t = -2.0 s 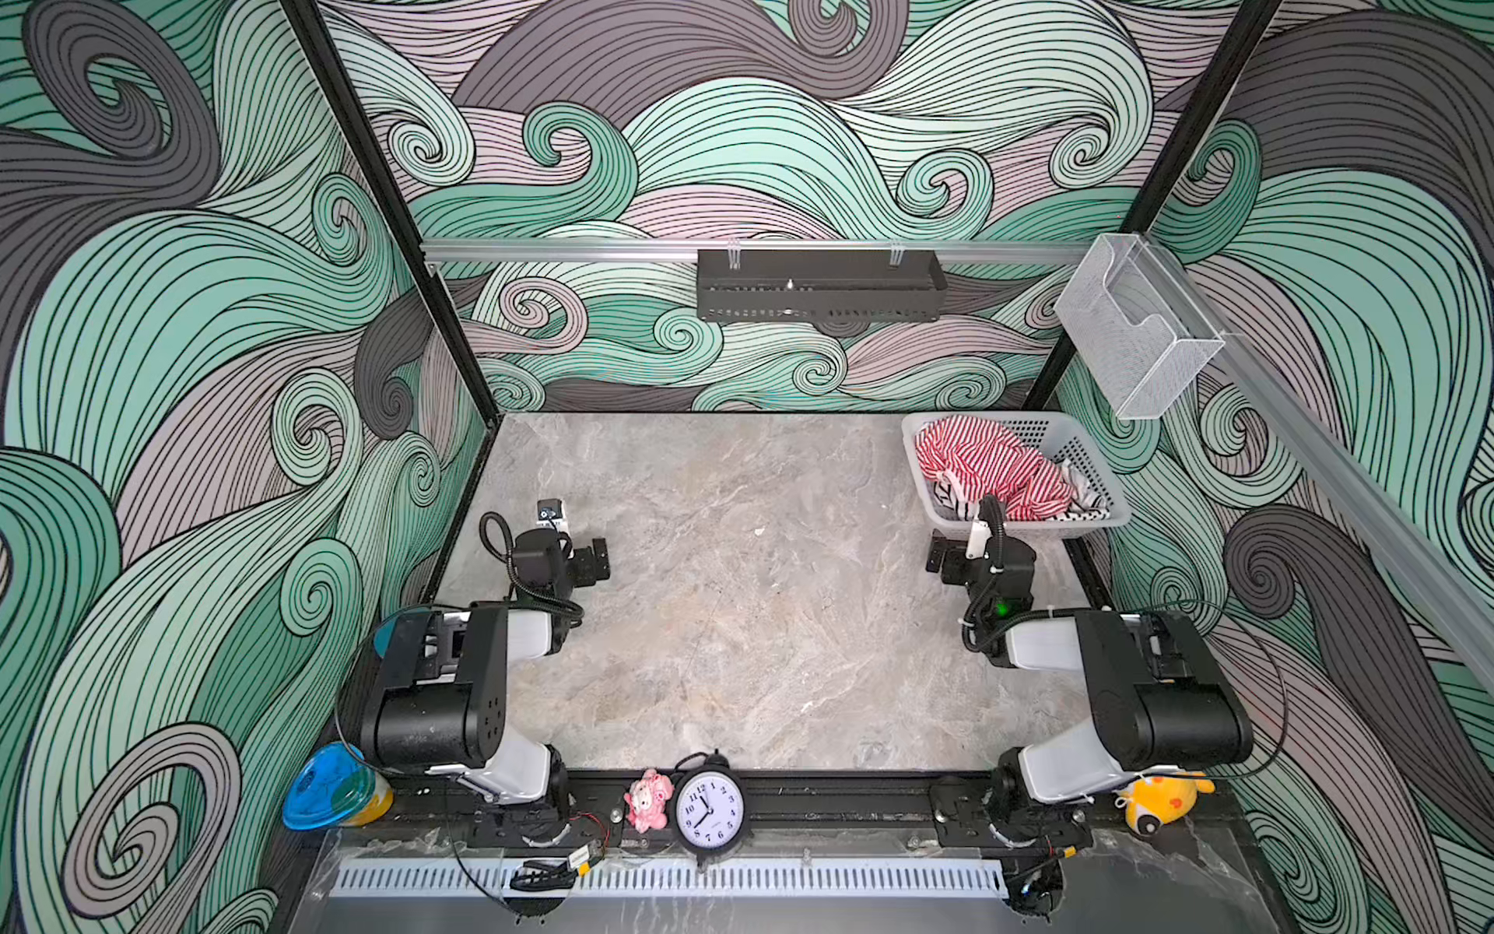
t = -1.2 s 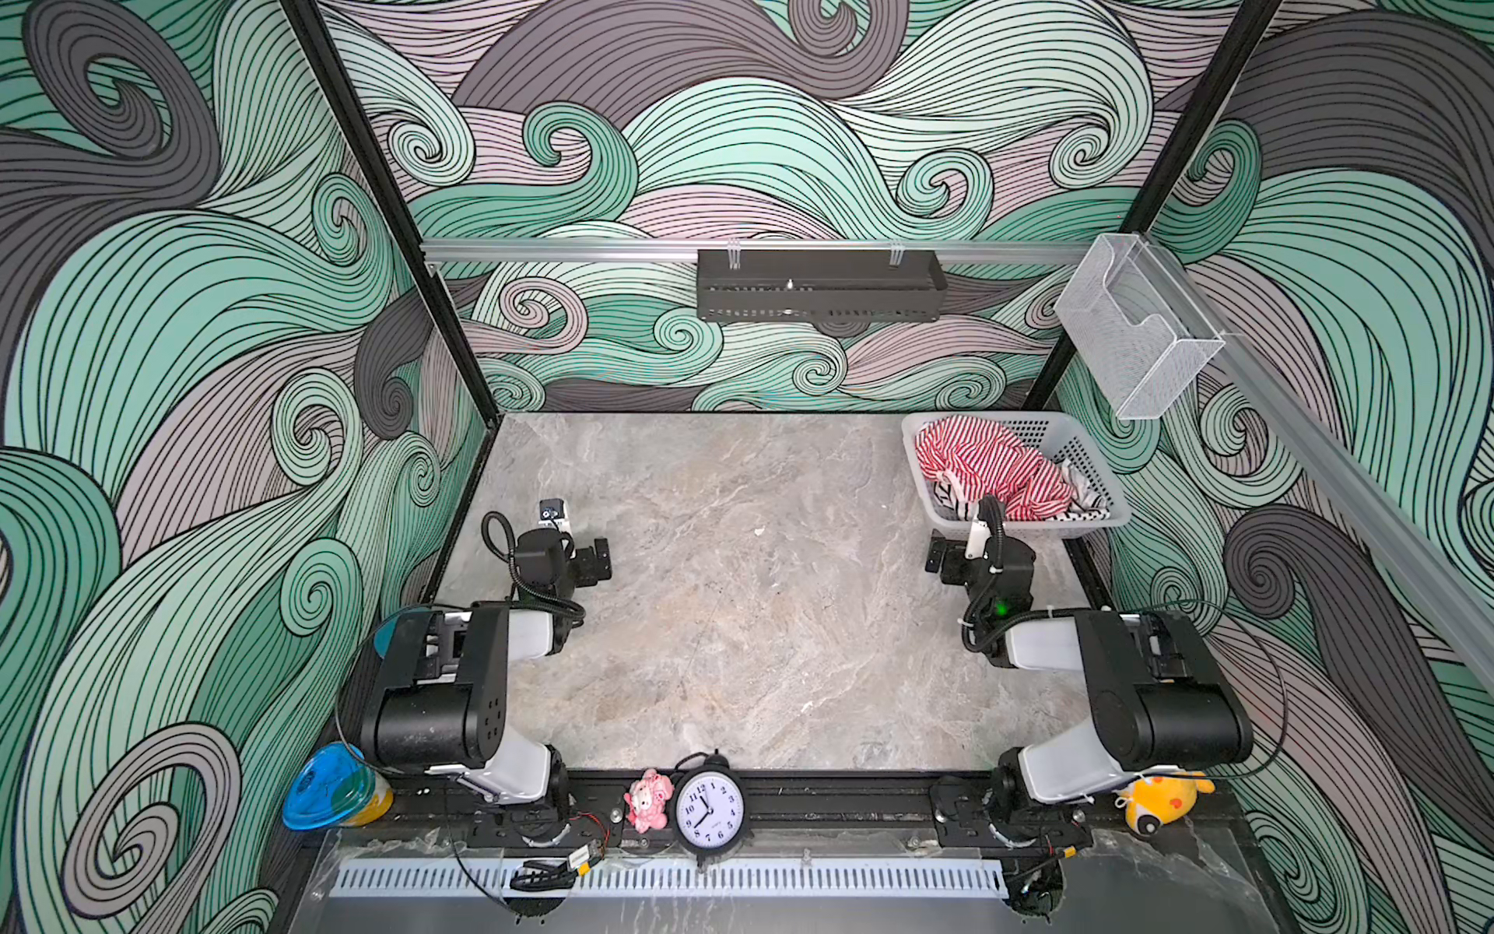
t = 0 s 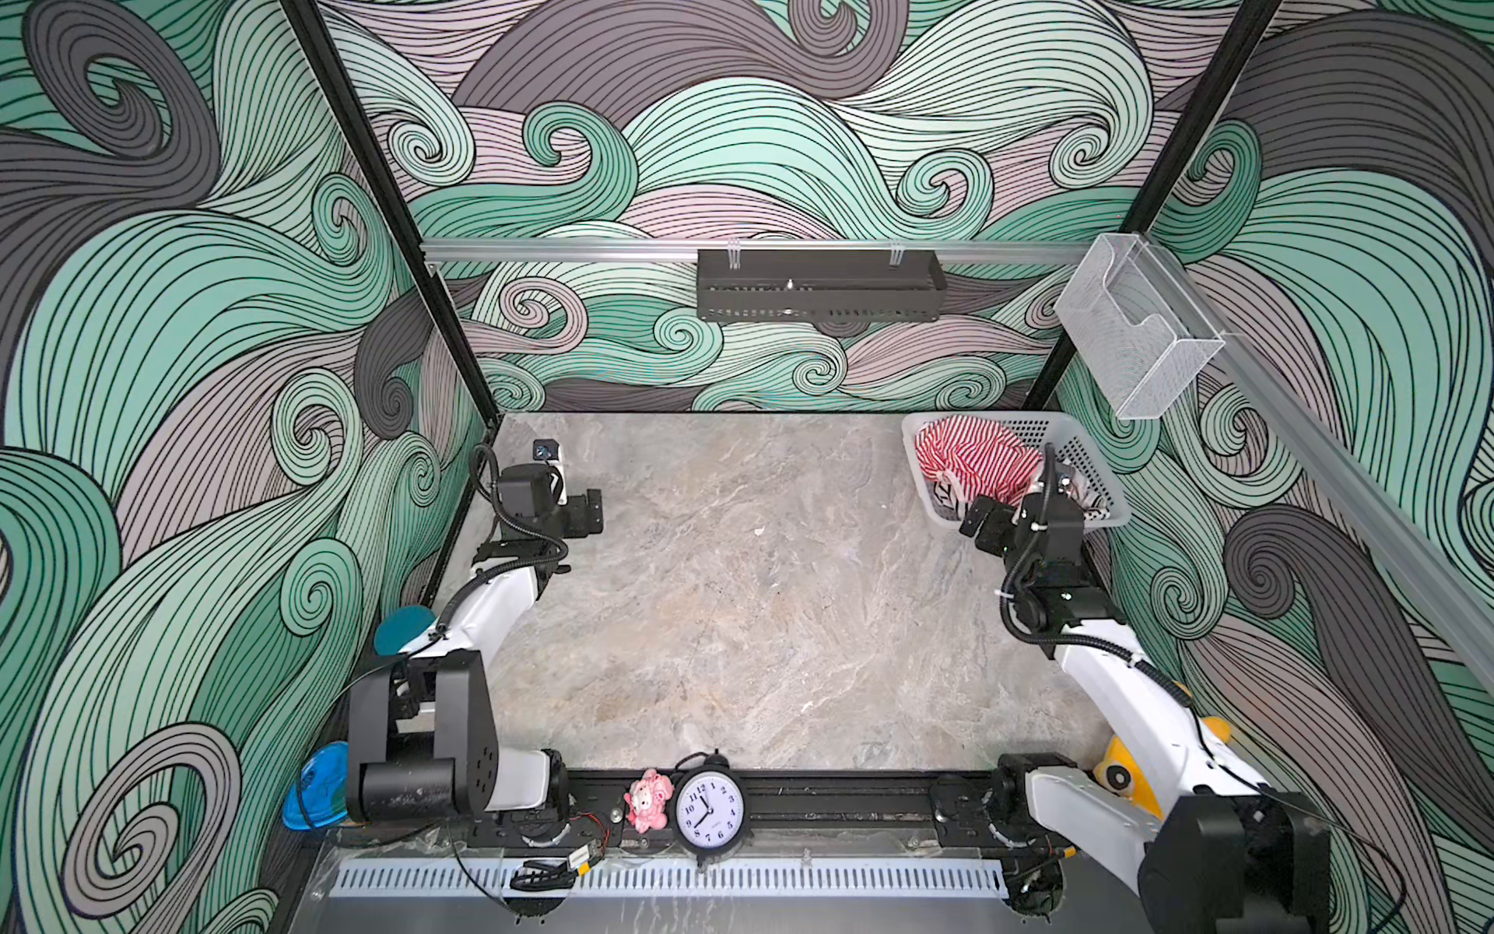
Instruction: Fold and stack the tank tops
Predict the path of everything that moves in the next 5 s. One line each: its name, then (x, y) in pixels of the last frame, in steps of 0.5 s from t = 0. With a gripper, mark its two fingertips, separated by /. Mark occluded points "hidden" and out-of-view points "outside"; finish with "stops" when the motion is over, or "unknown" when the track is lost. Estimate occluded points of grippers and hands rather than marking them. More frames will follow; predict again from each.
red and white striped tank top: (987, 467) (987, 467) (987, 467) (991, 463) (994, 459) (972, 413) (885, 462) (724, 474) (712, 455) (719, 518) (722, 520)
robot's left gripper: (539, 499)/(594, 497) (568, 502)/(614, 506) (578, 546)/(621, 550) (578, 550)/(621, 555) (578, 548)/(622, 552) (578, 549)/(622, 552) (577, 548)/(621, 552) (575, 548)/(620, 551) (576, 548)/(620, 552) (632, 572)/(670, 588) (686, 599)/(710, 617)
robot's right gripper: (980, 499)/(1041, 520) (1037, 440)/(1096, 473) (1022, 480)/(1063, 498) (1029, 496)/(1041, 500) (1052, 440)/(1053, 440) (1006, 373)/(1007, 374) (929, 331)/(930, 331) (723, 353)/(724, 353) (751, 417)/(752, 417) (747, 579)/(751, 580) (742, 563)/(763, 574)

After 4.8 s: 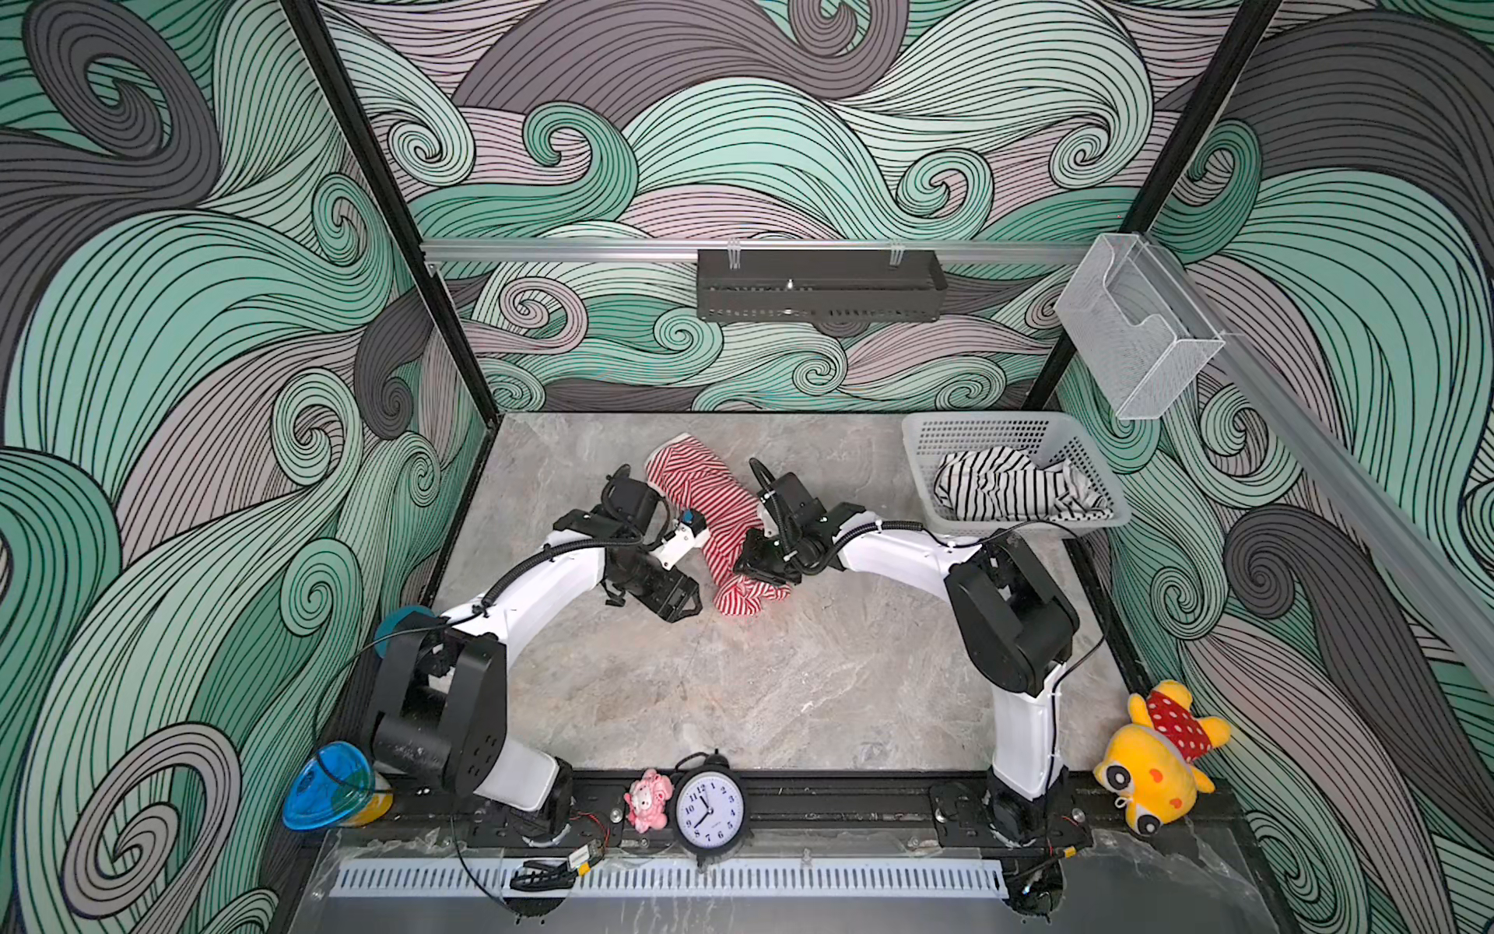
red and white striped tank top: (719, 518) (726, 523) (731, 528) (731, 528) (731, 528) (724, 532) (720, 535) (719, 535) (728, 547) (745, 562) (749, 569)
robot's left gripper: (672, 589)/(699, 608) (704, 597)/(724, 611) (728, 605)/(741, 615) (738, 620)/(743, 624) (718, 617)/(719, 617) (676, 597)/(676, 598) (658, 588)/(659, 588) (657, 594)/(657, 594) (631, 595)/(631, 596) (628, 596)/(628, 597) (631, 581)/(639, 604)
robot's right gripper: (735, 568)/(747, 573) (749, 544)/(772, 556) (783, 560)/(803, 571) (812, 578)/(831, 589) (793, 627)/(811, 639) (782, 626)/(794, 636) (766, 630)/(777, 638) (757, 643)/(761, 646) (803, 608)/(803, 608) (865, 645)/(865, 645) (877, 643)/(877, 643)

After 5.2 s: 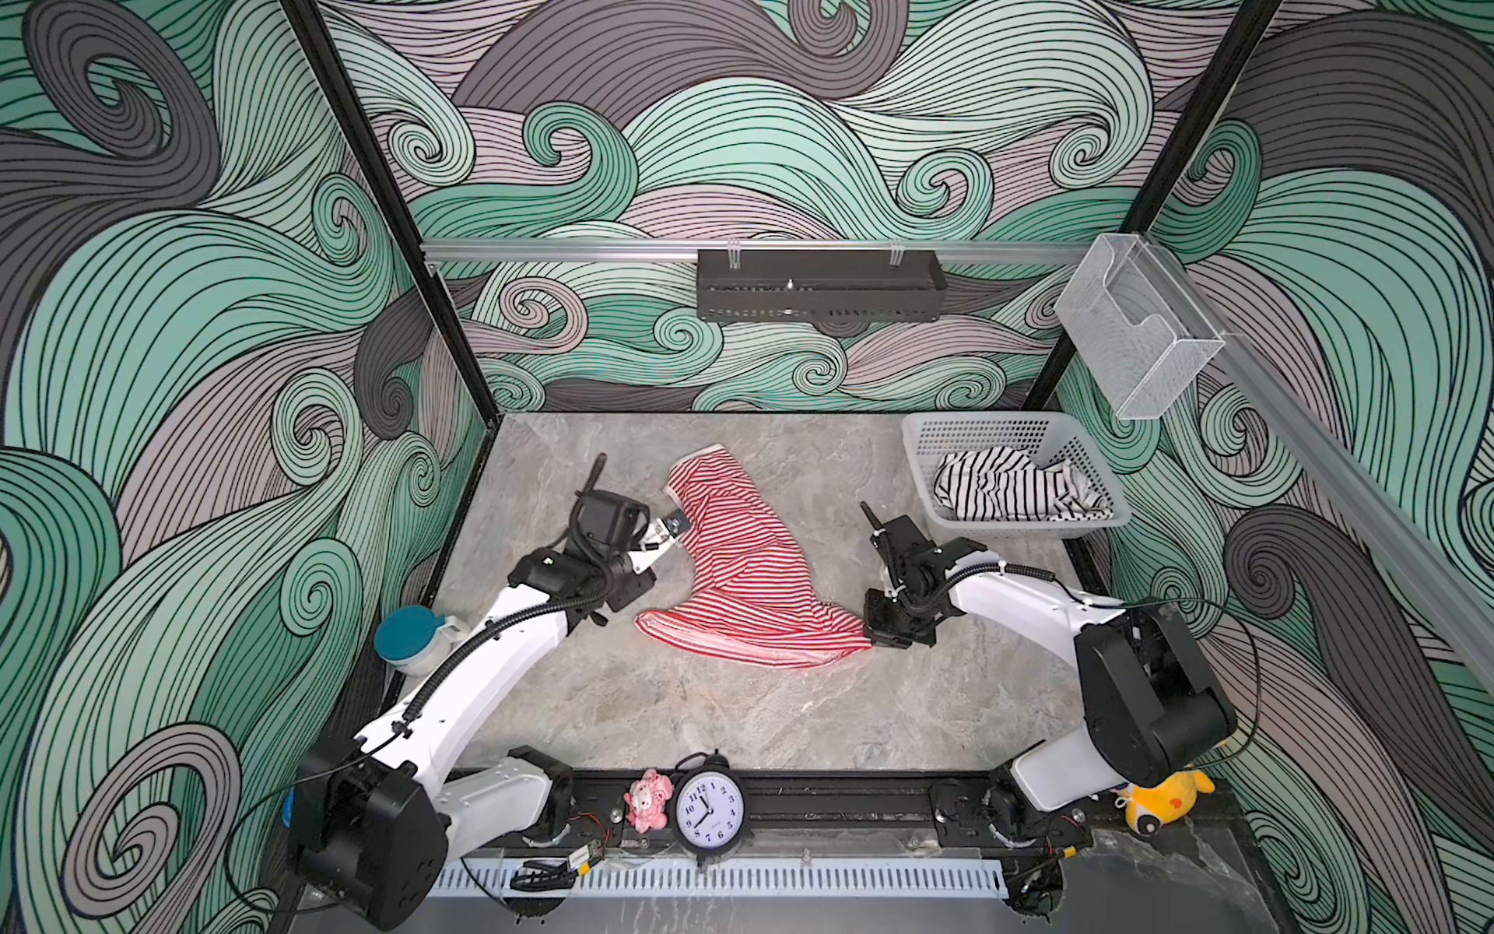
red and white striped tank top: (747, 572) (747, 572) (747, 572) (747, 572) (747, 572) (737, 560) (718, 504) (745, 484) (748, 497) (743, 438) (756, 367)
robot's left gripper: (622, 547)/(639, 572) (620, 603)/(634, 613) (633, 614)/(646, 620) (635, 619)/(648, 622) (644, 622)/(647, 623) (619, 578)/(619, 578) (592, 493)/(593, 493) (522, 356)/(523, 356) (501, 366)/(502, 366) (561, 322)/(561, 322) (551, 356)/(551, 356)
robot's right gripper: (874, 642)/(874, 642) (866, 646)/(866, 646) (863, 649)/(863, 649) (863, 649)/(863, 649) (862, 648)/(863, 648) (860, 639)/(860, 639) (846, 503)/(846, 503) (908, 408)/(908, 408) (953, 388)/(953, 388) (897, 322)/(897, 322) (917, 318)/(917, 318)

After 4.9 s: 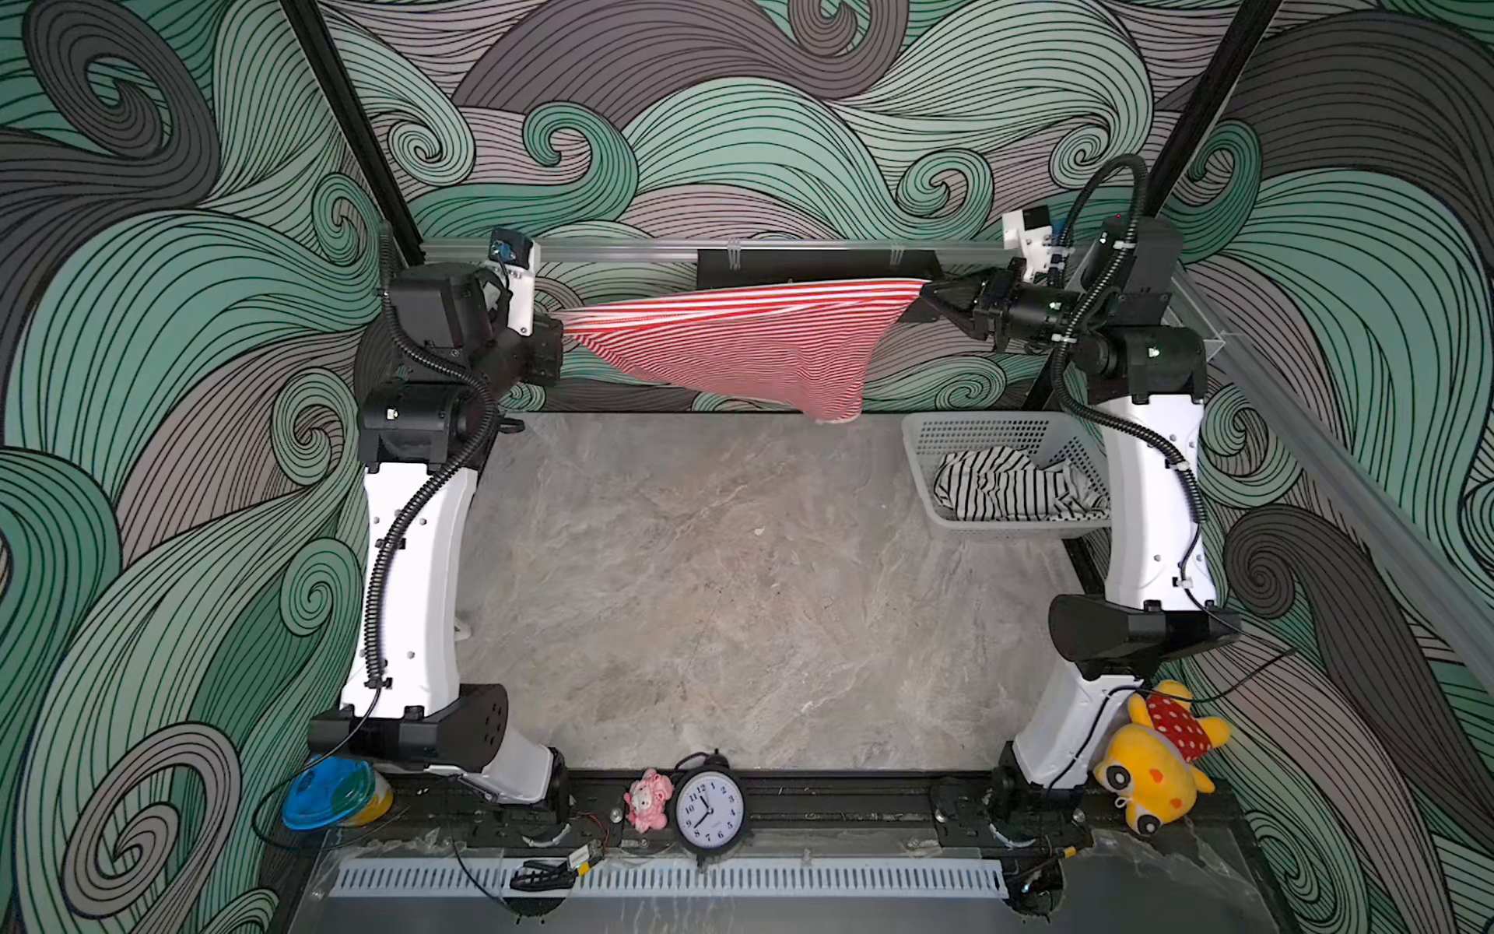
red and white striped tank top: (759, 339) (748, 479) (743, 532) (742, 554) (740, 575) (740, 577) (740, 578) (739, 581) stops
robot's left gripper: (540, 322)/(541, 322) (592, 548)/(592, 548) (590, 623)/(590, 623) (584, 642)/(587, 644) (579, 660)/(586, 666) (567, 656)/(580, 668) (619, 618)/(627, 625) (619, 650)/(627, 660) (629, 593)/(641, 607) (685, 466)/(697, 478) (667, 466)/(679, 478)
robot's right gripper: (928, 290)/(928, 290) (871, 536)/(871, 536) (865, 633)/(865, 633) (868, 672)/(868, 672) (875, 698)/(878, 699) (871, 685)/(883, 691) (828, 680)/(837, 683) (866, 650)/(884, 657) (816, 635)/(839, 638) (799, 676)/(836, 685) (795, 669)/(834, 679)

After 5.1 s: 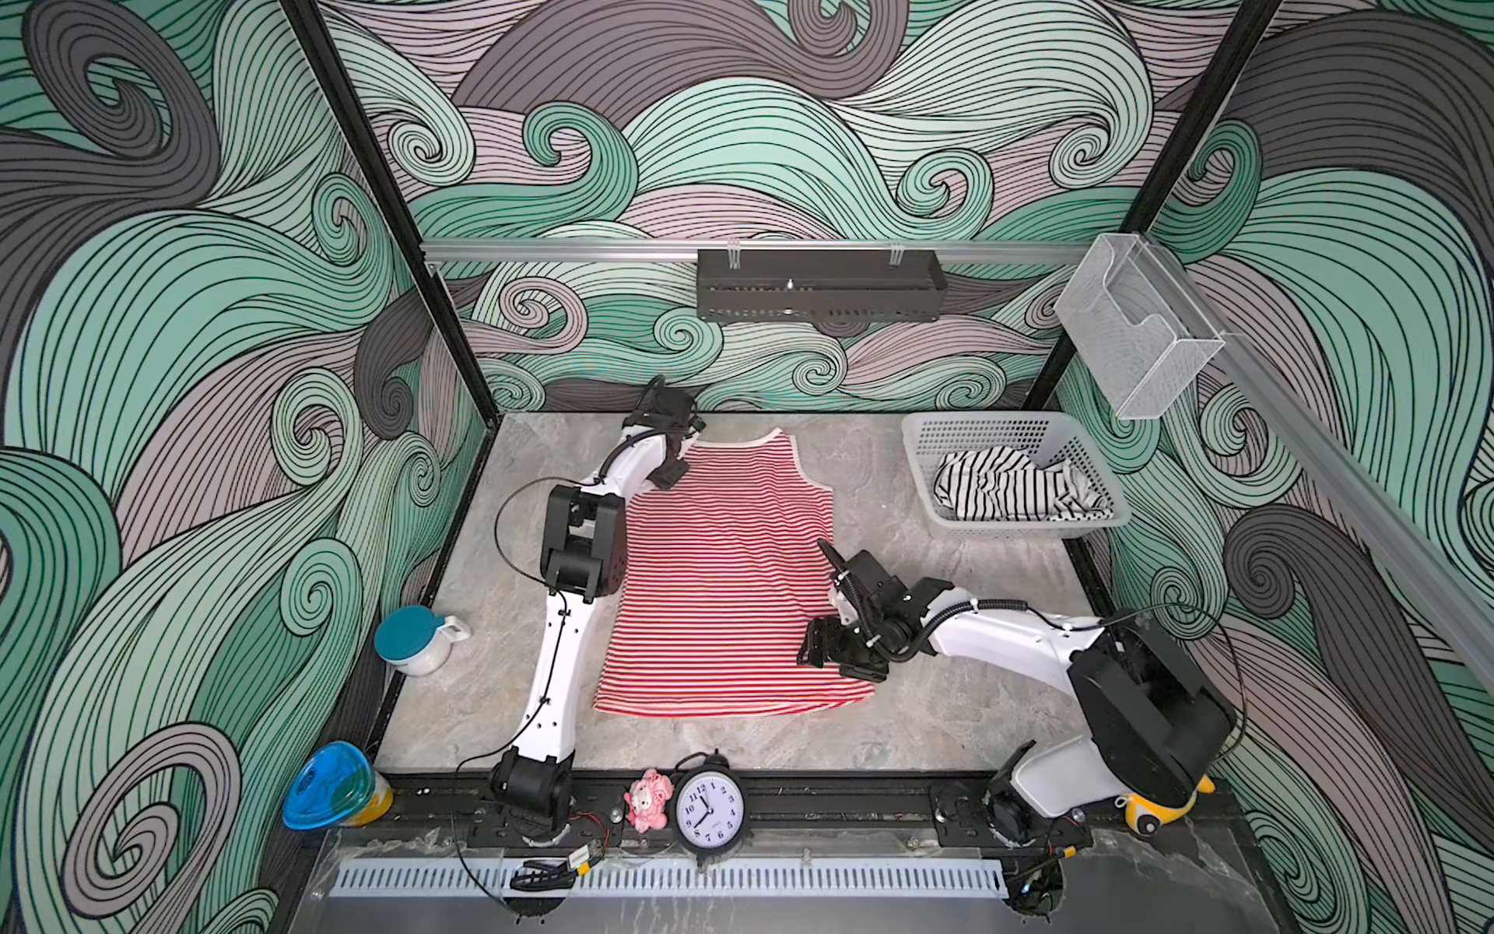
robot's left gripper: (647, 466)/(659, 478) (585, 529)/(599, 540) (585, 572)/(601, 581) (616, 478)/(632, 485) (634, 474)/(648, 482) (605, 486)/(619, 496) (584, 522)/(599, 531) (569, 514)/(610, 534) (616, 582)/(619, 584) (639, 606)/(643, 610) (642, 616)/(647, 621)
robot's right gripper: (801, 662)/(841, 672) (810, 592)/(848, 600) (808, 522)/(845, 528) (780, 613)/(821, 613) (767, 671)/(808, 672) (799, 638)/(840, 641) (802, 588)/(841, 588) (823, 586)/(863, 591) (870, 655)/(893, 667) stops

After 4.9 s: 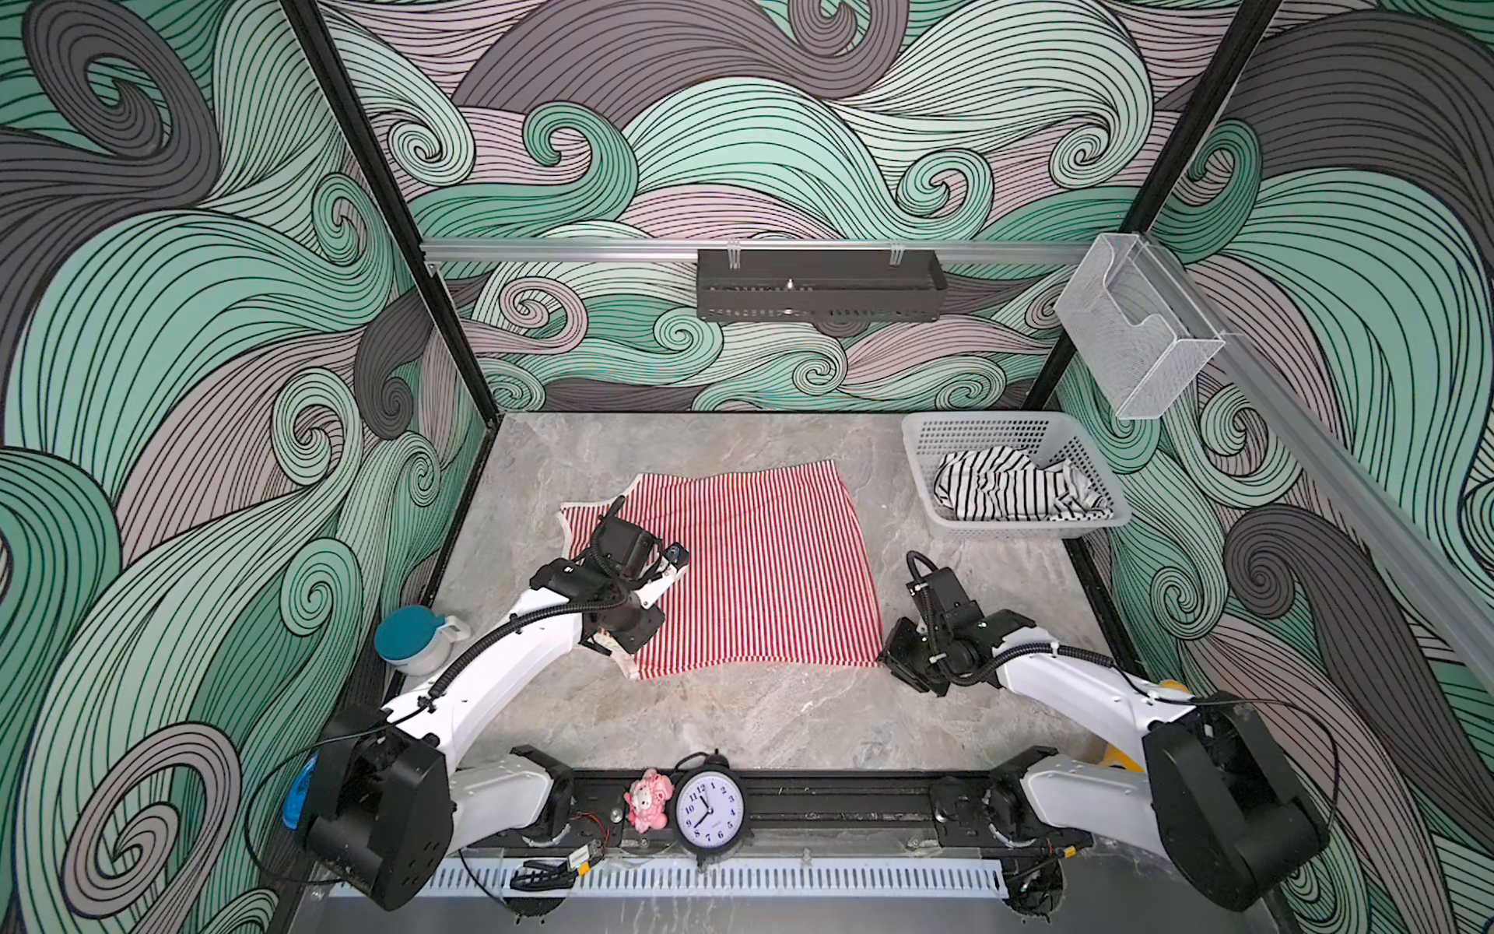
robot's left gripper: (642, 616)/(646, 620) (642, 620)/(646, 625) (644, 627)/(648, 632) (640, 648)/(651, 664) (639, 667)/(647, 682) (636, 677)/(643, 690) (639, 686)/(639, 687) (645, 675)/(645, 675) (638, 650)/(638, 651) (647, 591)/(647, 592) (637, 577)/(645, 594)
robot's right gripper: (879, 660)/(892, 670) (880, 659)/(887, 664) (883, 659)/(883, 659) (883, 642)/(883, 642) (886, 641)/(886, 641) (886, 641)/(886, 641) (890, 644)/(890, 644) (899, 647)/(899, 647) (896, 602)/(896, 602) (889, 573)/(889, 573) (873, 560)/(885, 567)

